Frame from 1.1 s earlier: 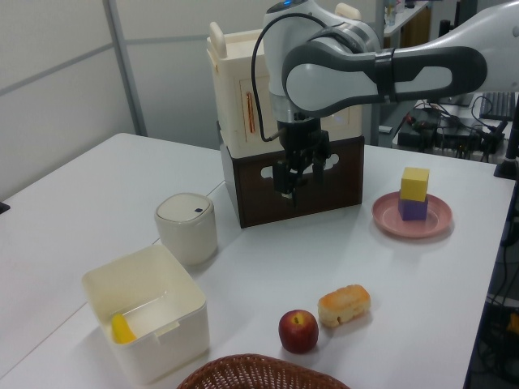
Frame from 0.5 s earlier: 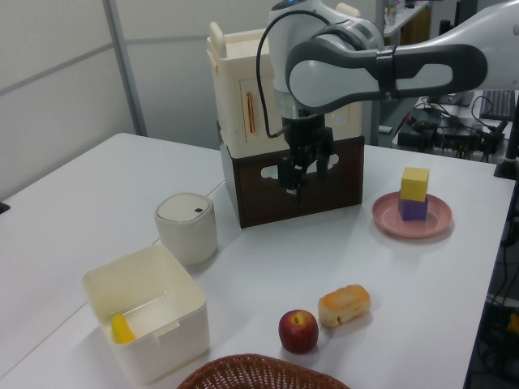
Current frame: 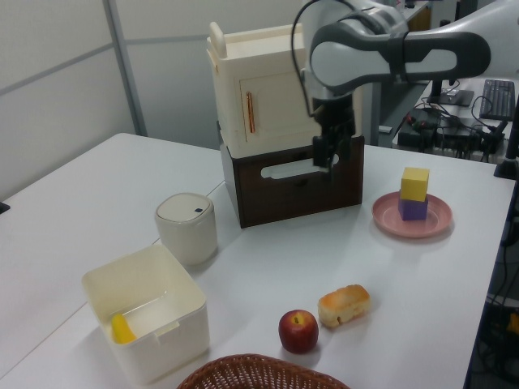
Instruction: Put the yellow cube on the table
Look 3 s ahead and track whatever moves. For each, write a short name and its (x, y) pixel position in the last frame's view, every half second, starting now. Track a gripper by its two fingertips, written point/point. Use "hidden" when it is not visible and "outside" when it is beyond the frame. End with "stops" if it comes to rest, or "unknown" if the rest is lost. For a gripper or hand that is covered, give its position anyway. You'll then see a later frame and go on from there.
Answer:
yellow cube: (414, 184) (414, 184) (414, 184) (412, 183) (390, 182) (332, 201) (292, 253)
gripper: (344, 160)/(327, 181) (403, 141)/(395, 158) (423, 158)/(418, 177) (421, 178)/(418, 195) (402, 174)/(399, 187) (334, 200)/(325, 214) (300, 229)/(286, 249)

